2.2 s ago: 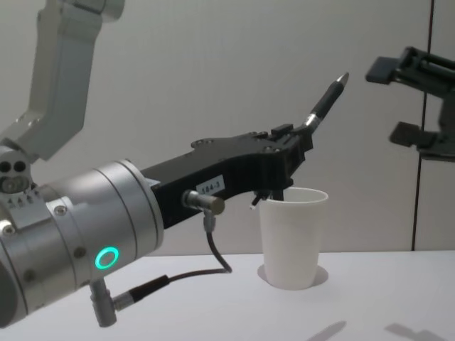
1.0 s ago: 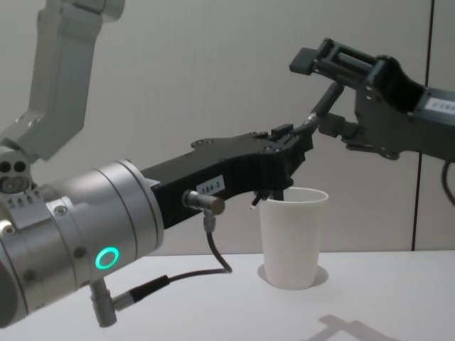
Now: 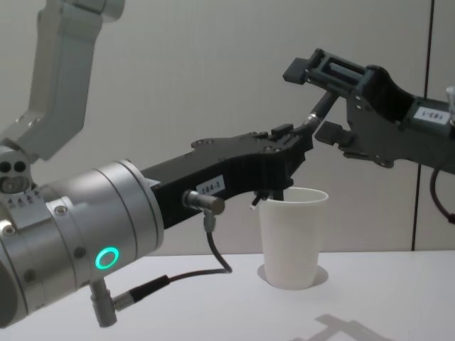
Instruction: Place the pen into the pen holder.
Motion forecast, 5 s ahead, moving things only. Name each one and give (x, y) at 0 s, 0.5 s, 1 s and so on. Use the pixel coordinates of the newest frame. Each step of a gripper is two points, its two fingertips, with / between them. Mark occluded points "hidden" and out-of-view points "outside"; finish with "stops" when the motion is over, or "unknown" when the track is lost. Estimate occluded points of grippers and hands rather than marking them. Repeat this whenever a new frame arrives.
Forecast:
black pen with silver tip: (300, 140) (300, 140) (300, 140) (300, 140) (300, 140) (300, 140) (300, 141) (299, 142) (304, 139) (326, 126) (344, 113)
left gripper: (291, 133)/(307, 138) (291, 133)/(307, 138) (291, 133)/(307, 138) (291, 133)/(307, 138) (291, 133)/(307, 138) (291, 133)/(307, 138) (288, 133)/(312, 138) (283, 132)/(320, 137) (270, 132)/(335, 138) (263, 132)/(343, 139) (263, 132)/(343, 139)
right gripper: (289, 75)/(319, 132) (279, 70)/(311, 128) (272, 69)/(304, 126) (280, 69)/(312, 128) (287, 73)/(313, 124) (296, 85)/(310, 113) (301, 92)/(309, 107) (302, 94)/(309, 107) (306, 92)/(313, 105) (324, 81)/(331, 93) (338, 71)/(346, 82)

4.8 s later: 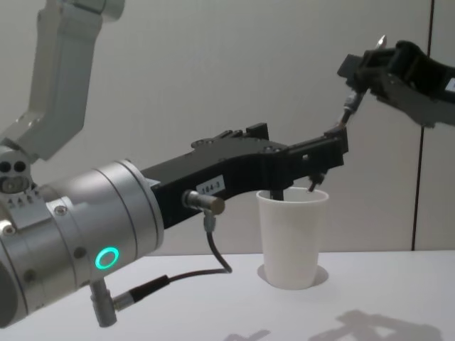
black pen with silver tip: (347, 114) (338, 112) (330, 110) (316, 116) (299, 182) (292, 223) stops
left gripper: (263, 132)/(343, 139) (263, 132)/(343, 139) (263, 132)/(343, 139) (263, 132)/(343, 139) (263, 132)/(343, 139) (263, 132)/(343, 139) (262, 132)/(342, 140) (260, 133)/(340, 140) (234, 142)/(309, 155) (202, 151)/(271, 169) (183, 151)/(251, 172)
right gripper: (343, 70)/(350, 82) (330, 72)/(339, 82) (318, 74)/(327, 82) (301, 84)/(310, 91) (283, 107)/(298, 107) (266, 125)/(294, 118) (260, 129)/(304, 118) (270, 126)/(321, 114) (292, 136)/(347, 124) (322, 153)/(380, 141) (354, 168)/(414, 157)

